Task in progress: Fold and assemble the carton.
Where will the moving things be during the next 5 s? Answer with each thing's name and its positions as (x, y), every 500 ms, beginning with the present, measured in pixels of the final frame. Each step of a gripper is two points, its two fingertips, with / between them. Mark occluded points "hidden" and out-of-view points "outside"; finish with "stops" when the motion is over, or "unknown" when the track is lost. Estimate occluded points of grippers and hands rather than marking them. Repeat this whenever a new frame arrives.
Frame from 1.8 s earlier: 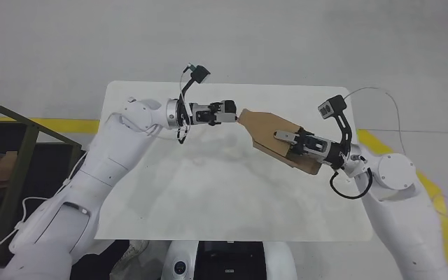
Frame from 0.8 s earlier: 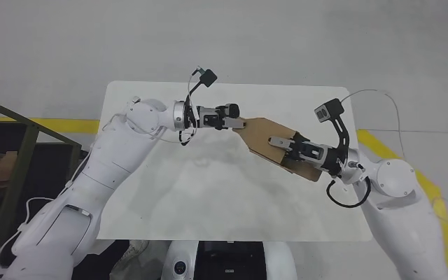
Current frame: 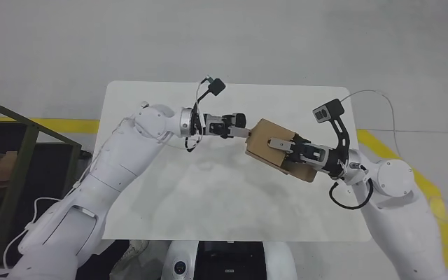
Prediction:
brown cardboard carton: (279, 150) (278, 150) (278, 150) (280, 149) (273, 147) (266, 147) (263, 148) (261, 149) (256, 150) (249, 151) (241, 152)
robot's left gripper: (245, 123)/(249, 135) (251, 130)/(254, 140) (254, 130)/(257, 141) (248, 121)/(251, 131) (233, 103)/(233, 132) (223, 97)/(229, 137) (222, 99)/(229, 139) (222, 102)/(230, 142) (215, 113)/(223, 153) (210, 123)/(215, 162) (206, 126)/(210, 165)
robot's right gripper: (268, 141)/(267, 141) (265, 142)/(265, 142) (264, 142)/(264, 142) (268, 140)/(268, 140) (258, 139)/(258, 139) (250, 137)/(250, 137) (250, 137)/(250, 137) (250, 138)/(250, 138) (237, 145)/(237, 145) (228, 148)/(229, 148) (227, 141)/(232, 153)

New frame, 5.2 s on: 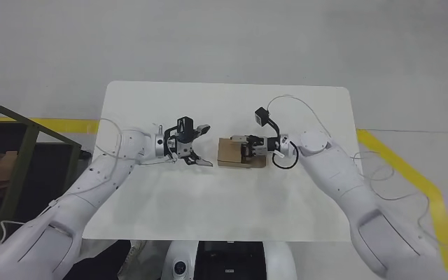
robot's left gripper: (209, 127)/(212, 167) (216, 132)/(217, 171) (221, 131)/(222, 169) (223, 132)/(223, 170) (225, 134)/(225, 169) (226, 135)/(226, 167) (226, 137)/(227, 164) (227, 138)/(228, 163) (229, 140)/(228, 165) (228, 138)/(227, 169) (228, 138)/(227, 171)
robot's right gripper: (232, 138)/(238, 152) (251, 140)/(249, 151) (253, 163)/(253, 168) (252, 165)/(254, 175) (244, 172)/(246, 174) (246, 167)/(246, 167) (247, 167)/(247, 167) (253, 156)/(254, 156) (252, 152)/(252, 152) (245, 156)/(245, 156) (242, 157)/(243, 157)

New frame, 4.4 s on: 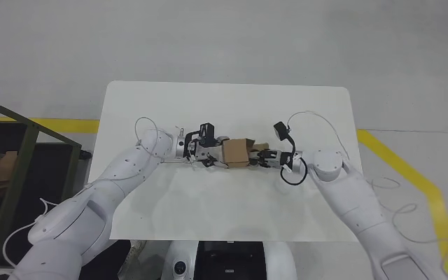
robot's right gripper: (246, 155)/(246, 155) (243, 157)/(243, 157) (240, 157)/(240, 157) (254, 147)/(254, 147) (251, 144)/(251, 145) (240, 152)/(240, 153) (243, 149)/(243, 149) (277, 142)/(277, 142) (272, 154)/(272, 154) (258, 157)/(258, 158) (257, 153)/(257, 154)

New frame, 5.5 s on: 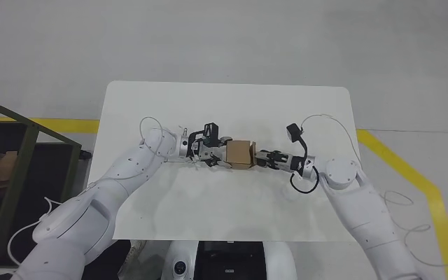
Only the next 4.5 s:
robot's left gripper: (232, 140)/(231, 167) (232, 141)/(231, 167) (233, 141)/(232, 168) (233, 141)/(232, 168) (233, 142)/(232, 169) (233, 142)/(232, 169) (232, 142)/(231, 169) (233, 141)/(232, 168) (230, 133)/(229, 171) (213, 108)/(218, 149)
robot's right gripper: (254, 154)/(256, 156) (254, 153)/(256, 156) (253, 153)/(255, 155) (254, 152)/(255, 154) (250, 154)/(251, 155) (251, 151)/(254, 155) (254, 152)/(255, 152) (250, 152)/(250, 152) (260, 149)/(261, 149) (267, 129)/(272, 137)

